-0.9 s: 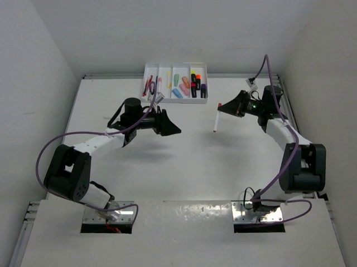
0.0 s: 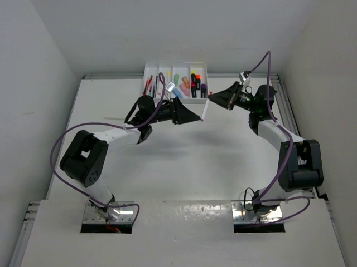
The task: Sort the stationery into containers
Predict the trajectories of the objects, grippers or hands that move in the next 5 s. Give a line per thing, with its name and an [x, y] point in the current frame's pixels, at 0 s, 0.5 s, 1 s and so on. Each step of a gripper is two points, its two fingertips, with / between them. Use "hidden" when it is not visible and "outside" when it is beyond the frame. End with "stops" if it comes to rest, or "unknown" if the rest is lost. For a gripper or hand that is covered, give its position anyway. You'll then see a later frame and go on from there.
white marker with red cap: [206, 106] [205, 107] [193, 100] [162, 74] [162, 88] stops
white pen with yellow cap: [115, 118] [115, 118] [115, 118] [115, 118] [115, 118] [115, 118] [115, 118] [115, 118] [121, 122] [140, 127] [176, 118]
left gripper: [201, 118]/[200, 120] [202, 119]/[201, 121] [193, 112]/[192, 114] [165, 84]/[164, 86] [168, 90]/[160, 93] [135, 73]/[127, 79] [118, 107]/[110, 107] [116, 120]/[108, 119] [120, 125]/[118, 123] [139, 130]/[137, 128] [176, 120]/[175, 122]
right gripper: [208, 96]/[209, 98] [207, 95]/[208, 100] [211, 92]/[213, 99] [222, 100]/[227, 107] [222, 103]/[227, 109] [216, 110]/[222, 114] [205, 125]/[207, 127] [202, 130]/[203, 132] [200, 130]/[201, 132] [196, 127]/[197, 129] [189, 119]/[192, 121]

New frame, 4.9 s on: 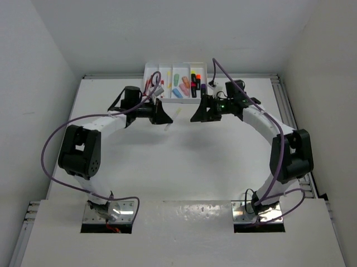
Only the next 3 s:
white pen with yellow cap: [173, 119] [187, 116] [185, 112] [179, 104] [167, 91] [164, 87] [165, 88]
left gripper: [173, 121]/[172, 123] [189, 116]/[188, 118] [186, 112]/[185, 114] [180, 105]/[179, 107] [168, 91]/[166, 93] [159, 84]/[151, 85] [156, 81]/[143, 81]
right gripper: [190, 120]/[191, 122] [186, 113]/[194, 116] [187, 110]/[195, 113] [192, 108]/[199, 112] [202, 109]/[211, 114] [220, 109]/[232, 113] [232, 109]/[246, 111]

